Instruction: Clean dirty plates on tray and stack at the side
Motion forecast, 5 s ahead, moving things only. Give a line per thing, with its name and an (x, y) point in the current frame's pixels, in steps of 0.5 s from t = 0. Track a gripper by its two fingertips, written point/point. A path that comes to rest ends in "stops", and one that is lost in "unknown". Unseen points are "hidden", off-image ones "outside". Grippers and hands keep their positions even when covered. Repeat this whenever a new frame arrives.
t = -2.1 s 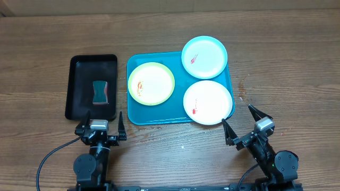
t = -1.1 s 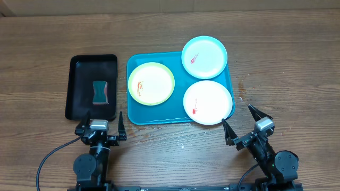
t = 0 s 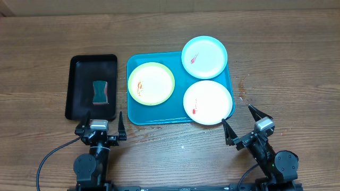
robot's left gripper: (90, 112)/(120, 112) (91, 112)/(120, 112) (92, 111)/(121, 112) (102, 111)/(130, 116) (92, 100)/(123, 105) (92, 78)/(122, 81) (109, 67)/(133, 66) (94, 73)/(121, 65) (83, 77)/(111, 67) (85, 80)/(111, 71) (81, 78)/(107, 70)
robot's right gripper: (223, 119)/(248, 106) (223, 119)/(248, 106) (224, 118)/(249, 106) (223, 119)/(247, 106) (227, 107)/(253, 93) (221, 89)/(245, 80) (207, 74)/(228, 69) (185, 76)/(202, 77) (178, 76)/(187, 76) (173, 81)/(181, 81) (173, 85)/(174, 85)

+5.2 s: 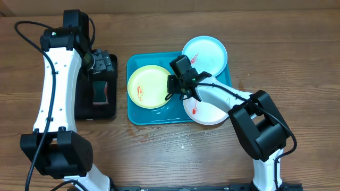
green and pink sponge: (100, 92) (100, 92) (100, 92) (101, 95) (96, 81) (95, 64) (137, 81) (140, 89) (144, 95) stops
robot's left gripper: (82, 78)/(106, 70) (90, 87)/(105, 84) (93, 94)/(102, 92) (102, 98)/(103, 98) (96, 79)/(96, 79) (97, 62)/(98, 62) (138, 78)/(138, 78) (139, 87)/(139, 87) (144, 93)/(144, 93) (144, 94)/(144, 94) (141, 92)/(141, 92)
robot's right gripper: (174, 85)/(174, 85) (174, 86)/(174, 86) (174, 86)/(174, 86) (174, 86)/(174, 86) (174, 87)/(174, 87) (177, 87)/(177, 87) (178, 88)/(178, 88) (178, 88)/(178, 88) (176, 90)/(176, 90) stops

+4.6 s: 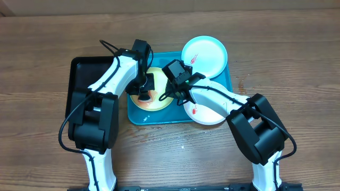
green and pink sponge: (145, 94) (144, 92) (146, 91) (145, 89) (142, 89) (146, 91) (151, 93) (155, 93) (152, 91) (145, 94) (142, 94)
robot's left gripper: (144, 94)/(145, 94) (138, 89)/(138, 89) (149, 90)/(149, 90) (145, 86)/(145, 86) (141, 87)/(141, 87) (153, 91)/(153, 91) (138, 88)/(139, 88) (154, 92)/(154, 92) (152, 88)/(152, 88) (138, 92)/(138, 92) (151, 95)/(151, 95)

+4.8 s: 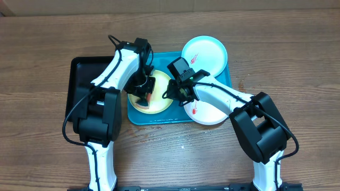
yellow-green plate: (151, 92) (151, 91) (151, 91) (150, 90) (155, 87) (159, 84) (166, 75) (173, 63) (175, 59) (175, 58) (169, 69)
green and pink sponge: (143, 99) (140, 87) (136, 75) (132, 63) (130, 64) (127, 64) stops
robot's left gripper: (146, 98)/(146, 98) (152, 86)/(152, 86) (136, 76)/(136, 76) (133, 61)/(133, 61) (130, 61)/(130, 61) (126, 62)/(126, 62) stops
robot's right gripper: (175, 95)/(175, 95) (175, 95)/(175, 95) (174, 95)/(174, 95) (172, 91)/(174, 91) (175, 94)/(175, 94) (188, 81)/(188, 81) (191, 76)/(191, 76) (195, 70)/(195, 70) (196, 68)/(196, 68) (196, 68)/(196, 68) (193, 70)/(193, 70)

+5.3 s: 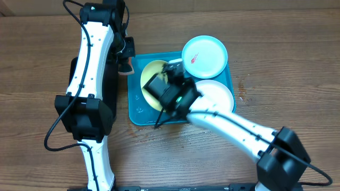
yellow-green plate: (160, 86) (207, 82) (254, 77) (265, 81) stops
white plate: (209, 102) (209, 102) (209, 102) (209, 102) (209, 102) (209, 102) (197, 100) (183, 99) (168, 97) stops
green and pink sponge: (126, 65) (128, 63) (130, 62) (131, 62) (131, 62) (131, 62) (132, 62) (133, 62) (134, 63) (137, 63) (139, 64)
robot's left gripper: (126, 63)/(126, 63) (127, 61)/(127, 61) (131, 60)/(131, 59) (131, 59)/(131, 59) (131, 59)/(131, 59) (131, 59)/(131, 59) (134, 59)/(134, 59) (134, 59)/(134, 59) (134, 60)/(134, 60) (135, 60)/(136, 60) (138, 61)/(138, 61)
robot's right gripper: (186, 83)/(186, 83) (229, 73)/(229, 73) (281, 88)/(281, 88) (278, 97)/(285, 104) (268, 83)/(279, 92) (228, 104)/(239, 107) (232, 106)/(234, 106) (214, 103)/(214, 103) (191, 102)/(191, 102) (193, 96)/(197, 98) (193, 94)/(197, 94)

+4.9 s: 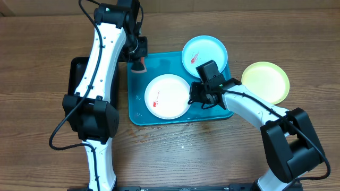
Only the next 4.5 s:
green and pink sponge: (139, 64) (139, 63) (141, 67) (144, 74) (148, 81) (150, 92) (150, 94) (150, 93) (152, 96) (157, 93)
robot's left gripper: (138, 61)/(138, 61) (138, 60)/(139, 60) (139, 62)/(139, 62) (143, 66)/(143, 66) (150, 79)/(150, 79) (153, 90)/(153, 90) (158, 93)/(158, 93) (149, 89)/(149, 89) (152, 95)/(152, 95) (160, 91)/(160, 91)
robot's right gripper: (193, 94)/(197, 95) (193, 95)/(197, 95) (193, 96)/(196, 97) (191, 97)/(192, 97) (190, 96)/(190, 96) stops

